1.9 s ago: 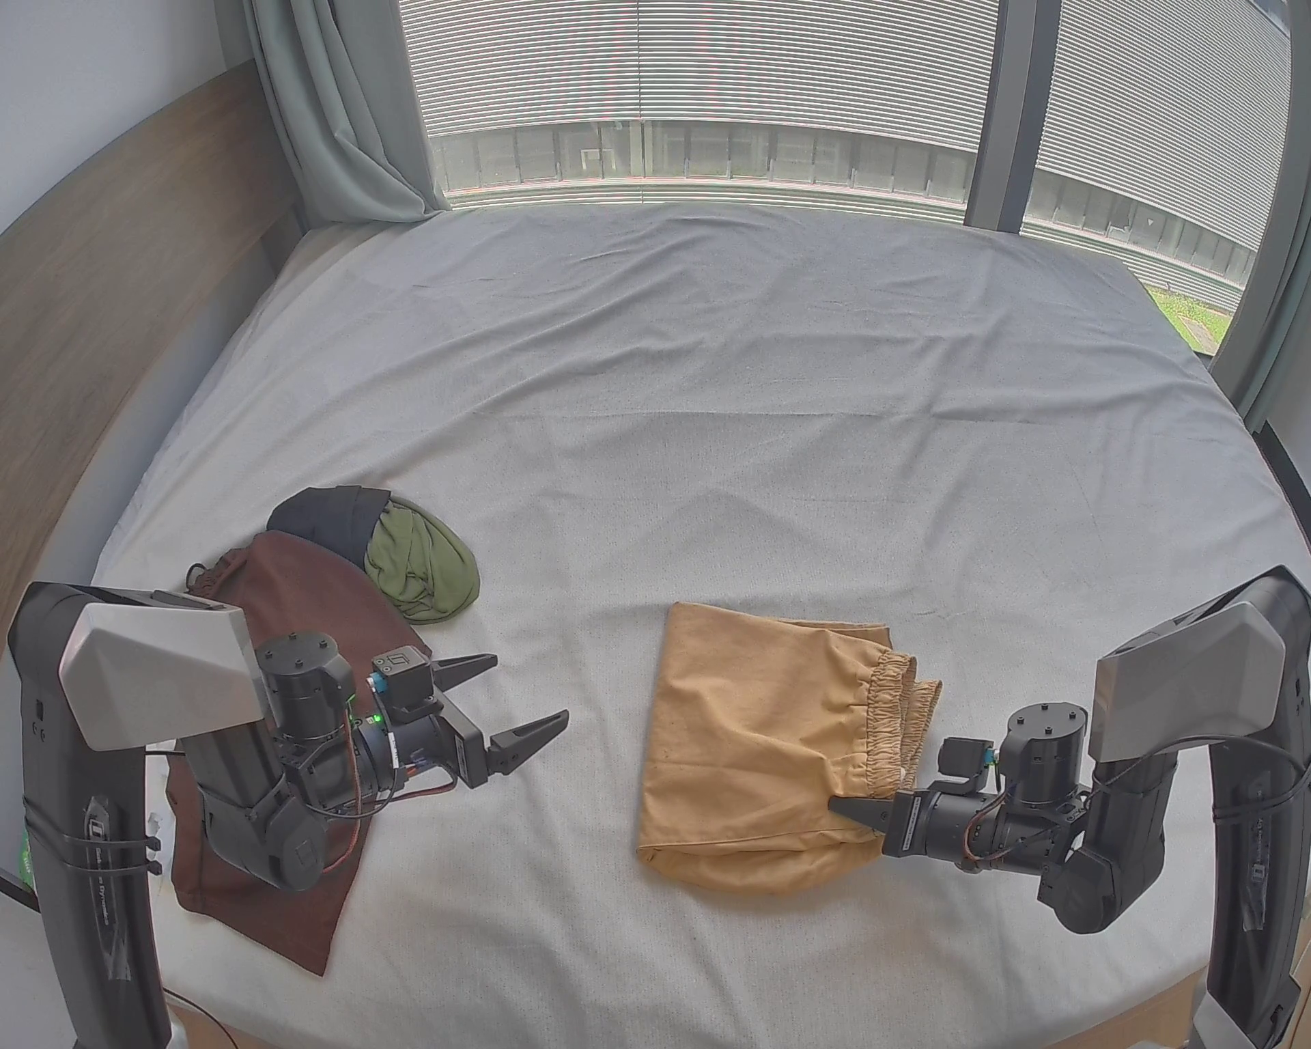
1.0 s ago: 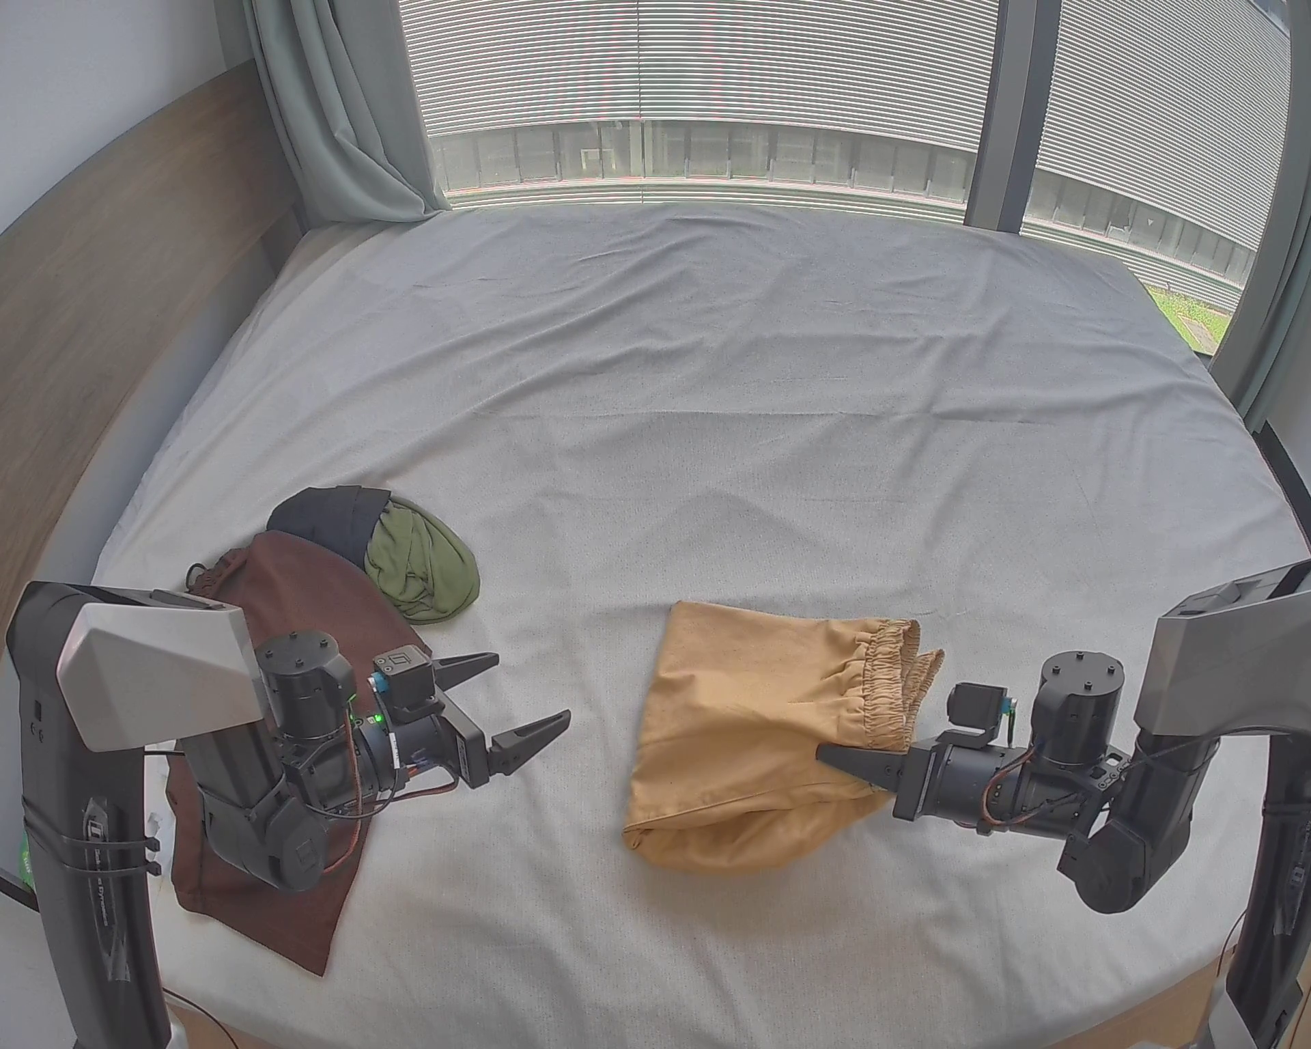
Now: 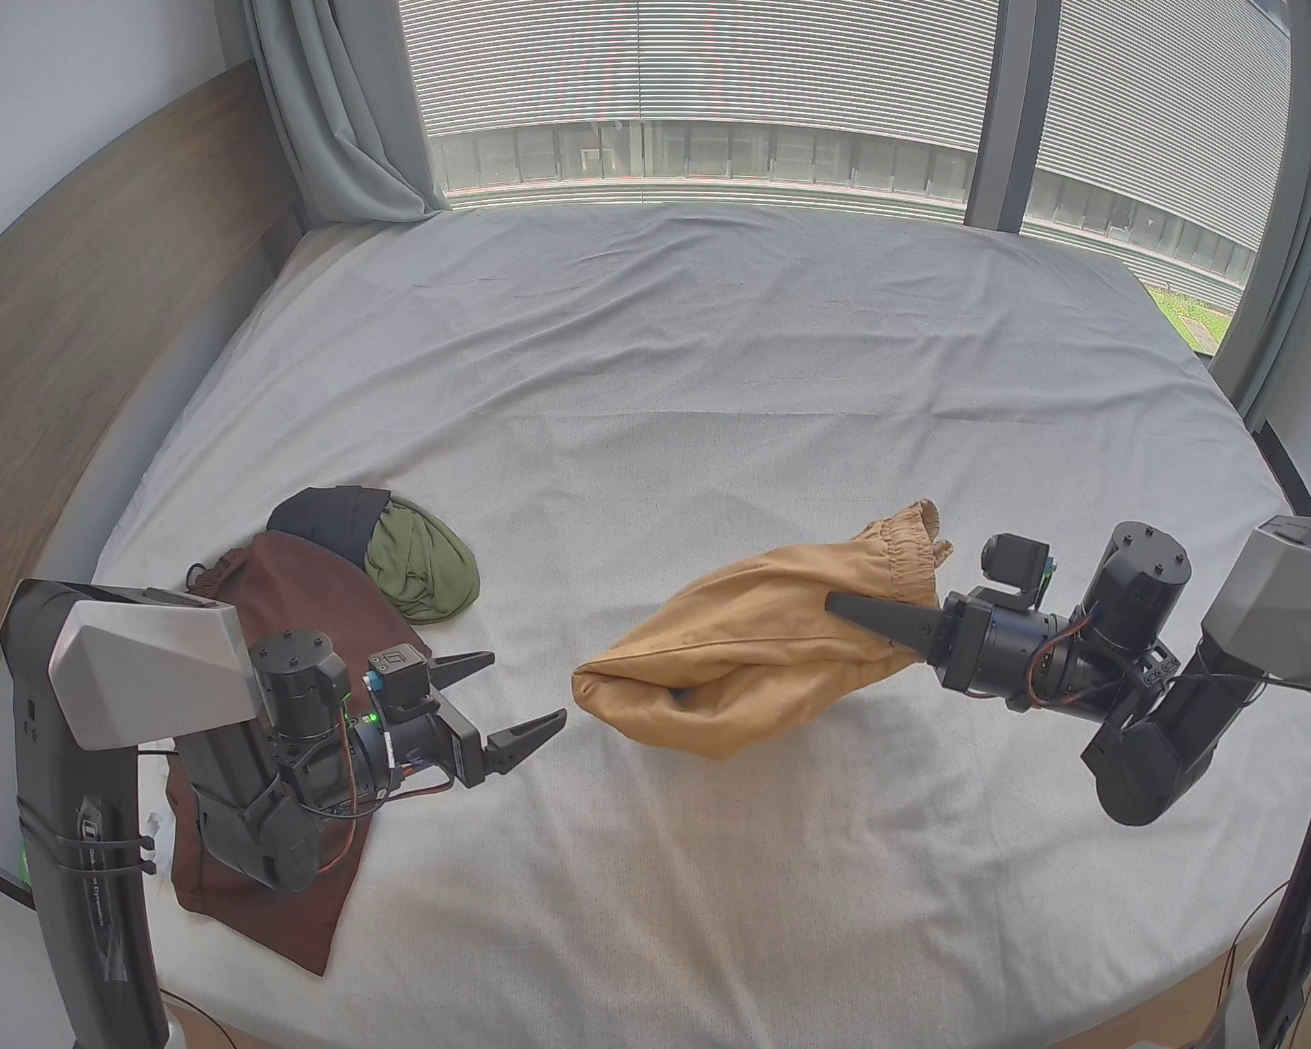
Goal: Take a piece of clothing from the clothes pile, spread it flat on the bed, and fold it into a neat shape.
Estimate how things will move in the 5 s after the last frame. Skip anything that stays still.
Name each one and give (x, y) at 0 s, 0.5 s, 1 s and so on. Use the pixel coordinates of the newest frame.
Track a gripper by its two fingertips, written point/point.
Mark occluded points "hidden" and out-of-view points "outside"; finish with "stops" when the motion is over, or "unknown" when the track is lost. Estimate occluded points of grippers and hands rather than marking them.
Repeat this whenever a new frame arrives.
tan folded shorts: (762, 639) (746, 527) (721, 545) (725, 505) (725, 488) (719, 531) (716, 588) (718, 602) stops
robot's right gripper: (830, 596)/(832, 594) (816, 486)/(817, 487) (781, 508)/(783, 509) (779, 490)/(781, 492) (779, 423)/(780, 424) (769, 512)/(771, 514) (765, 620)/(769, 621) (767, 647)/(771, 648) (767, 650)/(788, 658) (801, 700)/(827, 705) (832, 714)/(858, 708)

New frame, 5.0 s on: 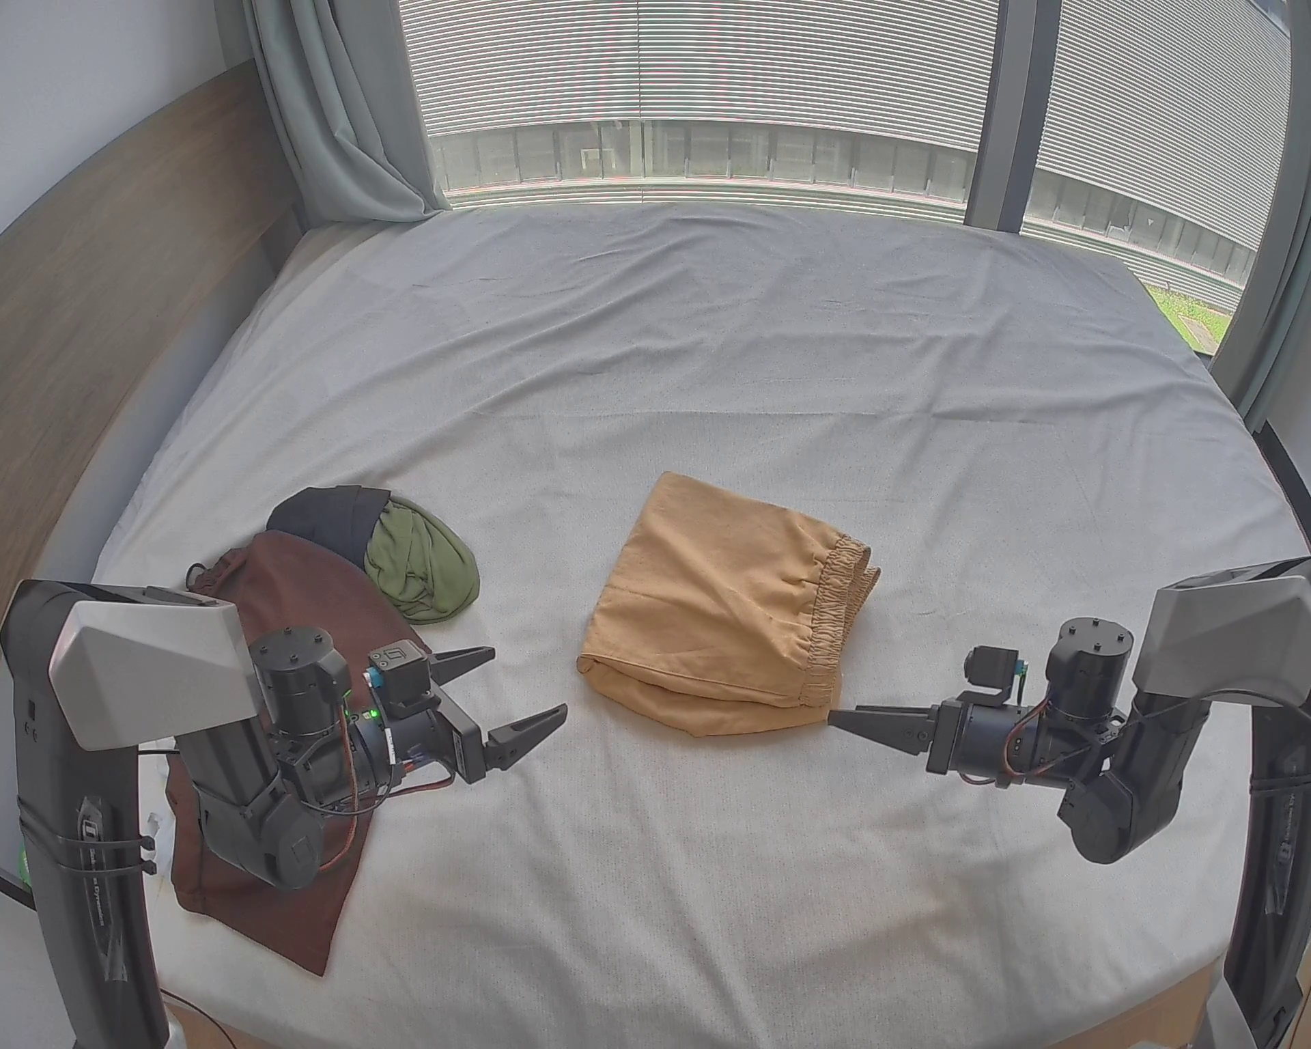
robot's left gripper: (495, 656)/(563, 711) (495, 655)/(563, 710) (495, 655)/(563, 711) (496, 657)/(564, 713) (493, 637)/(563, 699) (500, 650)/(575, 750) (429, 702)/(501, 863) (327, 697)/(402, 858) (231, 708)/(305, 872) (188, 801)/(269, 990) (118, 891)/outside
robot's right gripper: (832, 714)/(858, 708) (818, 555)/(836, 559) (786, 570)/(805, 577) (785, 590)/(804, 595) (816, 582)/(840, 574) (884, 714)/(921, 637) (1026, 708)/(1061, 614) (1167, 738)/(1193, 615) (1262, 802)/(1281, 651) (1286, 939)/outside (1241, 906)/(1301, 810)

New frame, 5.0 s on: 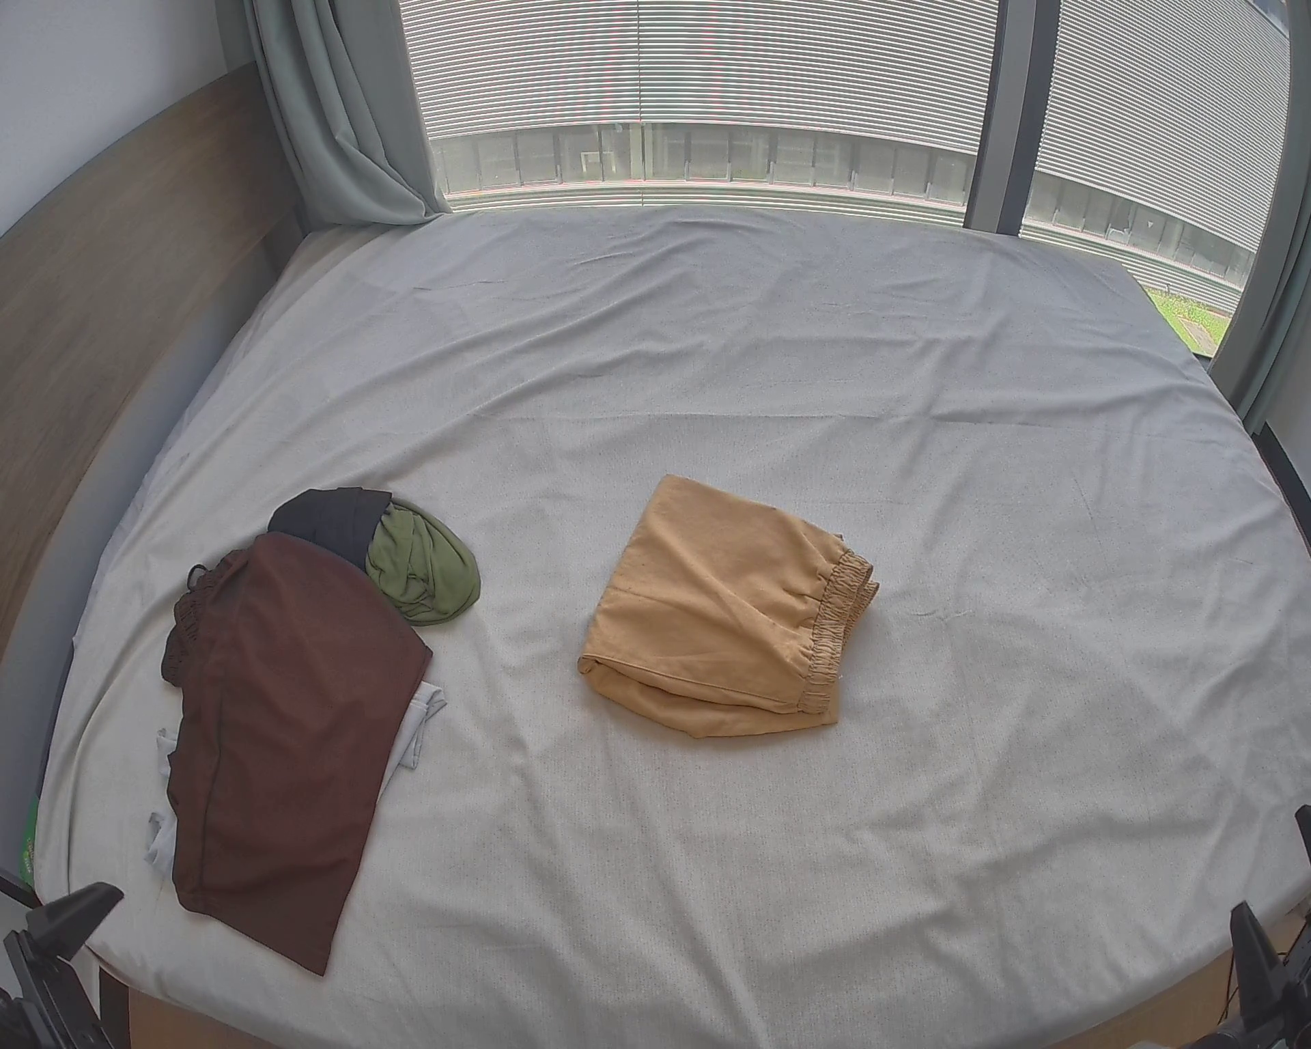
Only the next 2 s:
robot's left gripper: (118, 891)/outside (71, 871)/(166, 939) (58, 879)/(150, 929) stops
robot's right gripper: (1241, 906)/(1301, 810) (1249, 864)/outside (1219, 905)/(1296, 821) (1233, 881)/(1300, 828) (1233, 880)/(1302, 831)

